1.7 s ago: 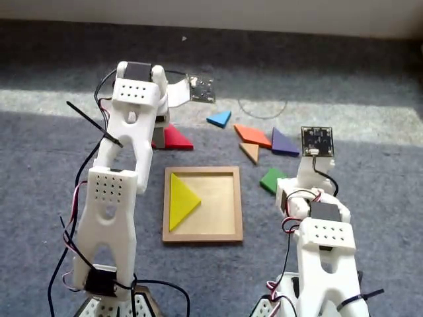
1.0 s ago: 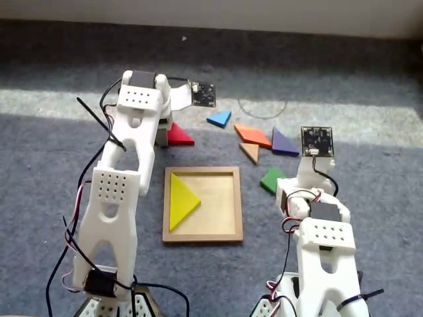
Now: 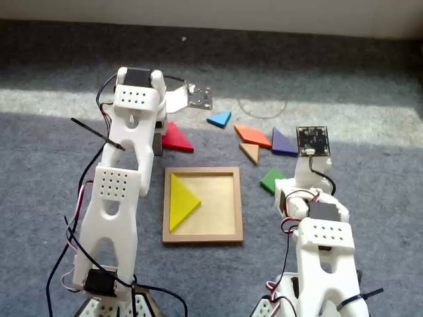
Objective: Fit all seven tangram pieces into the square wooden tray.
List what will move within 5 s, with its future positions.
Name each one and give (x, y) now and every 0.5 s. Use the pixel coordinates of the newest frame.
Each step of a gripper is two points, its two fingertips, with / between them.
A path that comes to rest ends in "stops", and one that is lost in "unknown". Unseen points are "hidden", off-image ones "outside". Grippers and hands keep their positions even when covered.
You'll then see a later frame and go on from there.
large red triangle: (171, 139) (166, 143) (161, 148) (156, 151) stops
left gripper: (159, 155)/(157, 133) (160, 149)/(153, 133) (160, 142)/(149, 132) (158, 136)/(143, 132) (139, 131)/(130, 129) (138, 135)/(124, 128) (147, 145)/(124, 129) (151, 159)/(131, 135) (151, 168)/(137, 142) (155, 166)/(139, 142) (161, 165)/(143, 142)

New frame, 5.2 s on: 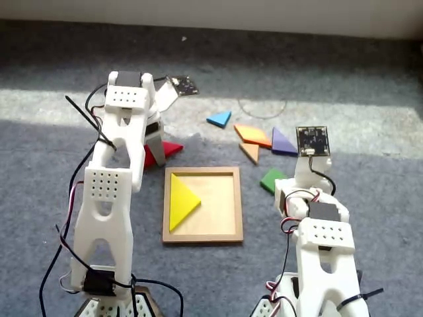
left gripper: (162, 165)/(145, 141) (162, 164)/(145, 140) (161, 165)/(143, 141) (160, 167)/(142, 141) (161, 168)/(143, 141) (158, 169)/(144, 142) (158, 170)/(144, 142) (157, 166)/(144, 142) (156, 162)/(145, 141) (158, 156)/(147, 139) (159, 150)/(149, 138)

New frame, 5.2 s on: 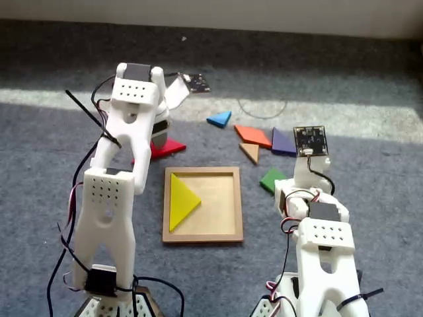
large red triangle: (156, 149) (156, 148) (156, 148) (156, 148) (173, 146) (231, 134) (243, 131) stops
large yellow triangle: (182, 201) (182, 201) (182, 201) (182, 201) (183, 203) (189, 208) stops
small blue triangle: (220, 119) (220, 119) (220, 119) (220, 119) (225, 114) (241, 96) (245, 92) (245, 92) (245, 92) hidden hidden
orange parallelogram: (252, 136) (252, 136) (252, 136) (252, 136) (261, 129) (291, 104) (297, 99) stops
purple triangle: (282, 144) (282, 144) (282, 144) (282, 144) (285, 145) (296, 147) (298, 148) (298, 148) hidden hidden (298, 148)
left gripper: (159, 148)/(150, 137) (160, 152)/(147, 138) (161, 156)/(145, 139) (162, 160)/(144, 139) (162, 158)/(148, 140) (158, 148)/(151, 139) (142, 129)/(135, 125) (120, 152)/(111, 150) (134, 192)/(104, 189) (144, 202)/(102, 203) (135, 198)/(94, 205)
right gripper: (293, 195)/(303, 195) (293, 195)/(303, 195) (293, 195)/(303, 195) (293, 195)/(303, 195) (293, 195)/(303, 195) (293, 195)/(303, 195) (303, 193)/(312, 194) (299, 179)/(308, 179) (276, 159)/(287, 156) (254, 148)/(269, 138) (235, 142)/(256, 122)

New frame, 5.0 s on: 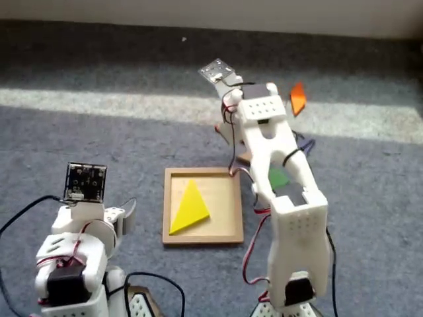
large red triangle: (243, 131) (242, 130) (242, 128) (242, 126) (243, 124) (257, 124) (268, 127) (276, 124) (275, 123) (254, 145) (232, 184)
right gripper: (235, 142)/(256, 122) (235, 140)/(254, 120) (235, 138)/(252, 119) (236, 135)/(251, 117) (238, 131)/(252, 116) (252, 129)/(267, 115) (262, 131)/(278, 118) (269, 129)/(284, 116) (268, 129)/(283, 115) (249, 152)/(263, 136) (227, 192)/(241, 175)

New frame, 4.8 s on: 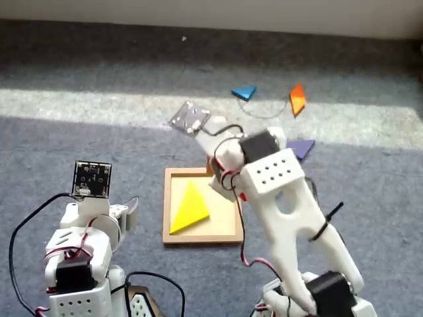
large red triangle: (233, 175) (229, 197) (226, 217) (220, 214) (217, 202) (211, 209) (200, 223) stops
large yellow triangle: (190, 209) (190, 209) (190, 209) (187, 207) (182, 201) stops
right gripper: (229, 183)/(243, 166) (225, 206)/(237, 188) (223, 226)/(233, 208) (218, 225)/(228, 206) (214, 213)/(225, 194) (213, 221)/(222, 197) (208, 220)/(220, 201) (205, 220)/(215, 207) (203, 220)/(212, 211) (211, 216)/(219, 208) (214, 208)/(222, 200)

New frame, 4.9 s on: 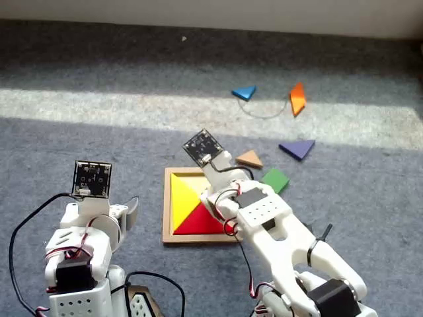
orange parallelogram: (297, 99) (297, 99) (297, 99) (297, 99) (297, 99) (297, 99) (297, 99) hidden hidden hidden (279, 93)
right gripper: (215, 207)/(223, 199) (206, 211)/(214, 204) (204, 211)/(212, 204) (233, 196)/(242, 191) (263, 174)/(272, 171) (260, 158)/(270, 155) (285, 146)/(294, 145) (293, 119)/(304, 119) (288, 111)/(304, 110) (286, 108)/(305, 106) (286, 106)/(305, 104)

